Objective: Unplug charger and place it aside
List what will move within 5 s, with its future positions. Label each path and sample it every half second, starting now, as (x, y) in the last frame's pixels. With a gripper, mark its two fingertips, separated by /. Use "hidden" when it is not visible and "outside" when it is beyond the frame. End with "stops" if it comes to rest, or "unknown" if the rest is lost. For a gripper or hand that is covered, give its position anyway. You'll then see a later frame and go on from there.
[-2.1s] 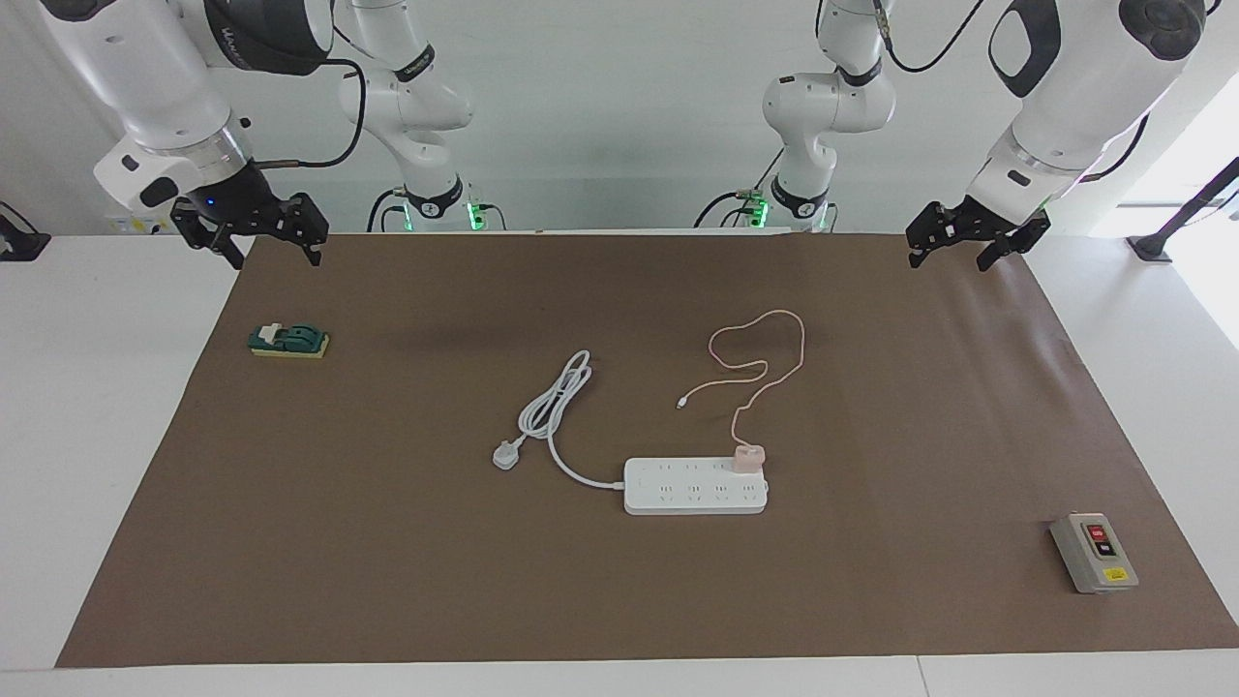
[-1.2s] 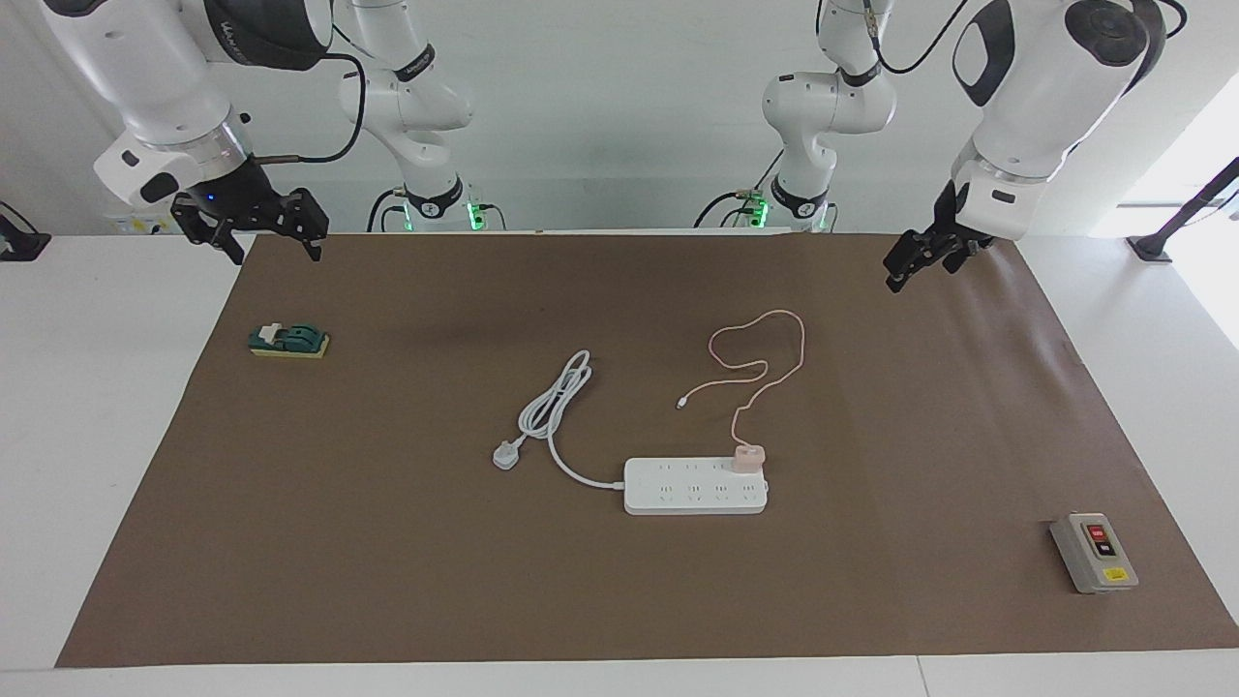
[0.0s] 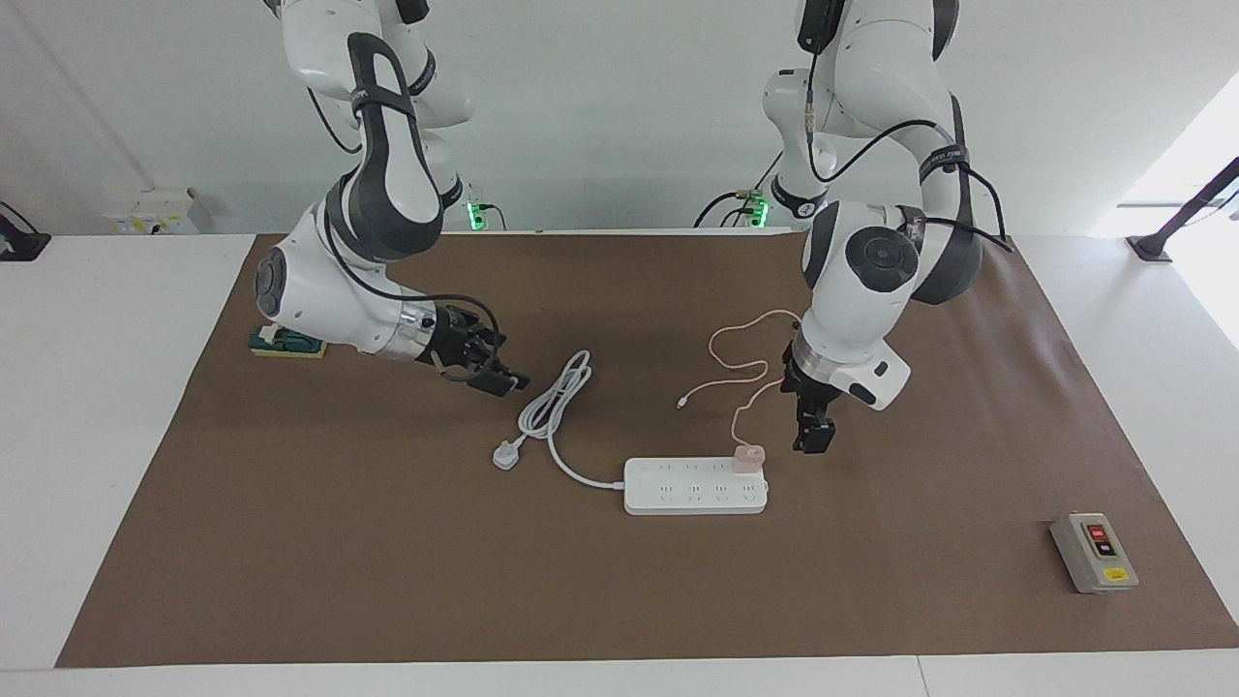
pink charger with cable: (749, 459) (749, 459) (749, 459) (749, 459) (749, 459) (749, 459) (749, 459) (750, 456) (755, 441) (757, 441) (784, 425)
robot's left gripper: (804, 445)/(791, 392) (795, 461)/(779, 409) (748, 478)/(735, 427) (747, 482)/(734, 431) (756, 485)/(743, 437) (753, 478)/(745, 448) (751, 472)/(747, 455) (751, 471)/(747, 454) (759, 452)/(755, 434) (758, 451)/(757, 433) (780, 431)/(787, 416)
robot's right gripper: (501, 343)/(523, 381) (590, 385)/(600, 434) (631, 424)/(640, 477) (646, 439)/(657, 491) (641, 448)/(652, 500) (638, 459)/(648, 511) stops

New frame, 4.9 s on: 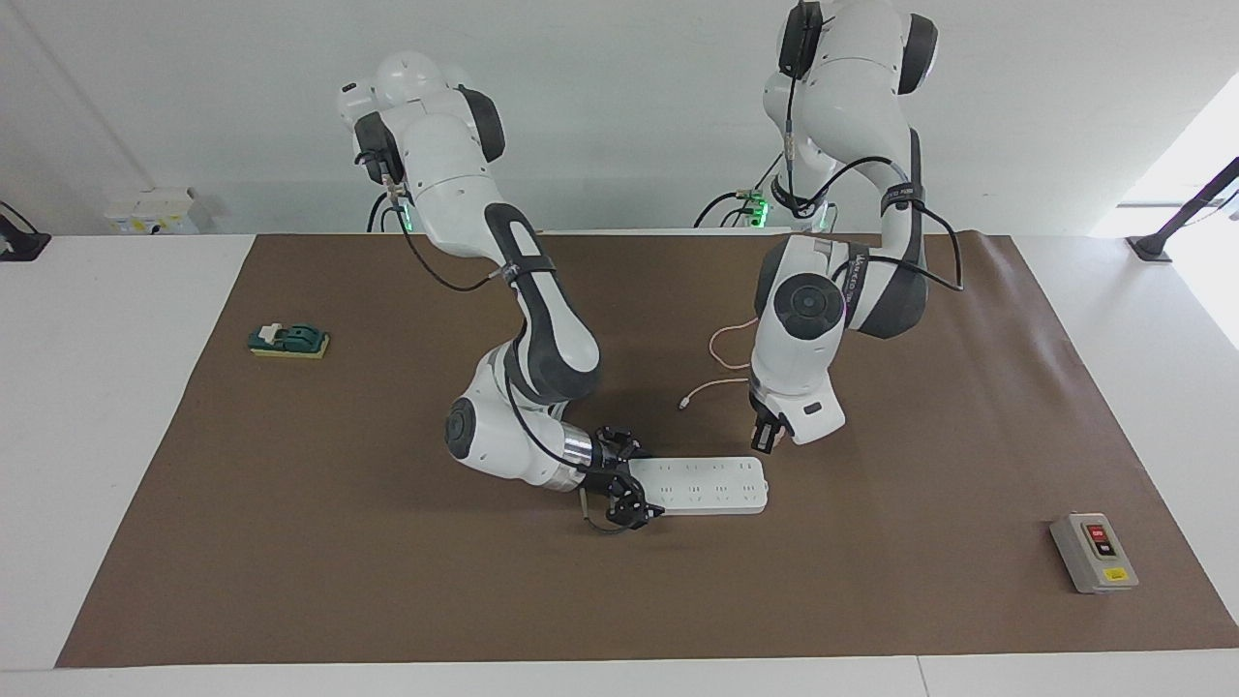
pink charger with cable: (767, 436) (822, 403) (853, 405) (865, 403) stops
robot's left gripper: (768, 440)/(773, 424) (820, 403)/(832, 392) (845, 398)/(869, 381) (887, 379)/(932, 355) (912, 330)/(959, 304) (920, 281)/(974, 262) (917, 274)/(975, 262) (918, 283)/(976, 271) (907, 287)/(967, 282) (911, 297)/(972, 293) (912, 286)/(972, 281)
robot's right gripper: (647, 460)/(658, 510) (614, 447)/(625, 501) (525, 397)/(551, 444) (370, 350)/(423, 371) (251, 337)/(324, 335) (203, 278)/(279, 275) (212, 253)/(284, 250) stops

